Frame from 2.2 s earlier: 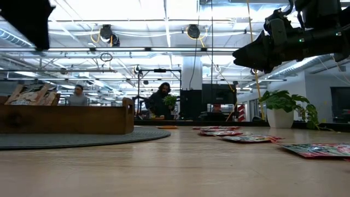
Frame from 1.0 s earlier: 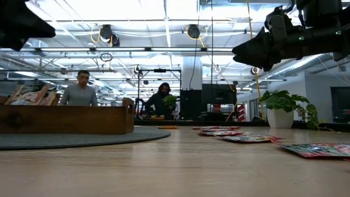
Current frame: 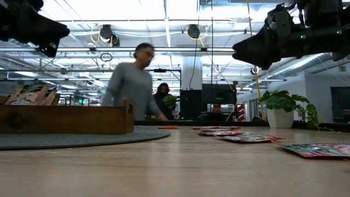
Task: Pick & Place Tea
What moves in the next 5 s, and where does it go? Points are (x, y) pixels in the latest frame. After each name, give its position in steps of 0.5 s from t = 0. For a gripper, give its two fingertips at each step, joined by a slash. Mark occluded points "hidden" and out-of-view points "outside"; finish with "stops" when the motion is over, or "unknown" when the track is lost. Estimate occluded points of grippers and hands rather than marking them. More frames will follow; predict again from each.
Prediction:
red strawberry tea packet: (227, 127) (227, 127) (227, 127) (227, 127) (225, 126) (220, 119) (204, 86) (186, 58) (165, 53) (157, 54) (156, 54)
robot's left gripper: (70, 29)/(67, 26) (77, 38)/(75, 36) (77, 37)/(75, 35) (77, 37)/(75, 35) (77, 37)/(75, 34) (77, 37)/(75, 34) (77, 37)/(75, 35) (77, 35)/(75, 33) (78, 14)/(76, 11) (78, 9)/(76, 6) (97, 27)/(96, 24)
robot's right gripper: (230, 48)/(231, 55) (222, 67)/(225, 71) (227, 97)/(232, 96) (227, 124)/(234, 124) (233, 137)/(238, 135) (240, 137)/(241, 137) (226, 97)/(227, 97) (187, 63)/(188, 62) (164, 60)/(165, 59) (161, 64)/(162, 63) (159, 64)/(160, 63)

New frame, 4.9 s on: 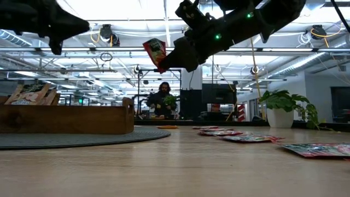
red strawberry tea packet: (156, 54) (156, 55) (157, 57) (155, 58) (139, 61) (87, 77) (73, 93) (75, 97) (78, 107) stops
robot's left gripper: (90, 26)/(90, 23) (135, 27)/(135, 18) (158, 50)/(162, 39) (161, 55)/(164, 48) (148, 50)/(148, 50) (94, 69)/(94, 69) (82, 86)/(82, 86) (84, 89)/(84, 89) (87, 96)/(86, 97) (99, 81)/(98, 81) (119, 25)/(115, 20)
robot's right gripper: (159, 64)/(160, 63) (160, 65)/(161, 64) (160, 67)/(161, 66) (160, 66)/(161, 66) (160, 70)/(164, 67) (167, 72)/(169, 70) (169, 65)/(172, 64) (169, 66)/(172, 64) (169, 65)/(172, 64) (172, 71)/(174, 69) (198, 87)/(201, 87)

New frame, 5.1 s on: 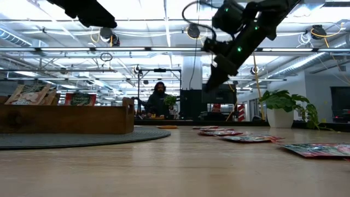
red strawberry tea packet: (206, 128) (206, 128) (203, 126) (207, 128) (214, 129) (215, 128) (216, 129) (217, 129) (218, 129) (218, 128) (221, 127)
robot's right gripper: (203, 93)/(205, 92) (206, 120)/(208, 116) (207, 134)/(209, 133) (215, 136)/(215, 136) (218, 123)/(219, 123) (220, 125)/(226, 122) (212, 132)/(223, 131) (229, 144)/(237, 142) (204, 114)/(218, 122) (205, 122)/(218, 129) (224, 131)/(236, 136)

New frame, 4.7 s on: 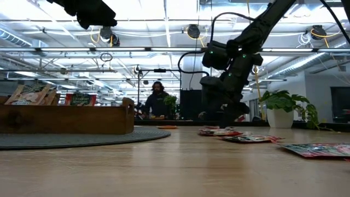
red strawberry tea packet: (218, 127) (233, 128) (251, 129) (253, 129) (260, 129) (264, 125) (265, 126) (266, 128) (262, 128) (251, 129) (302, 132)
robot's right gripper: (211, 126)/(223, 133) (238, 134)/(249, 136) (253, 127)/(261, 121) (230, 124)/(242, 126) (253, 127)/(266, 127) (255, 127)/(273, 127) (282, 143)/(304, 141) (260, 121)/(277, 121) (248, 132)/(265, 135) (232, 125)/(248, 134) (286, 134)/(305, 138)

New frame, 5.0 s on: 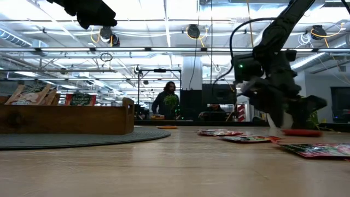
red strawberry tea packet: (302, 132) (292, 132) (292, 132) (292, 132) (292, 132) (295, 133) (292, 133) (279, 131) stops
robot's right gripper: (286, 134)/(305, 138) (279, 116)/(293, 117) (255, 109)/(273, 112) (265, 118)/(286, 120) (287, 138)/(320, 139) (302, 150)/(342, 150) (278, 134)/(313, 141) (272, 122)/(304, 128) (275, 123)/(296, 126) (284, 129)/(304, 129) (279, 128)/(292, 130)

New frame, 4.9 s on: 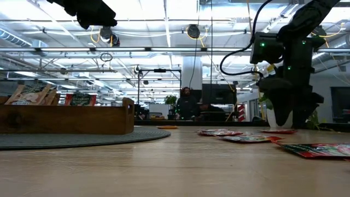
red strawberry tea packet: (279, 131) (278, 131) (277, 131) (274, 132) (276, 131) (270, 129) (231, 106) (202, 82) (191, 69) stops
robot's left gripper: (119, 22)/(117, 15) (119, 22)/(117, 15) (119, 22)/(117, 15) (119, 22)/(117, 15) (119, 22)/(117, 15) (119, 22)/(117, 15) (119, 22)/(117, 15) (124, 8)/outside (140, 26)/(143, 17) (181, 49)/(190, 33) (187, 67)/(196, 55)
robot's right gripper: (279, 127)/(294, 130) (278, 133)/(290, 135) (276, 130)/(288, 134) (290, 148)/(301, 147) (306, 150)/(312, 148) (305, 149)/(305, 149) (239, 113)/(240, 113) (199, 89)/(200, 89) (193, 78)/(194, 78) stops

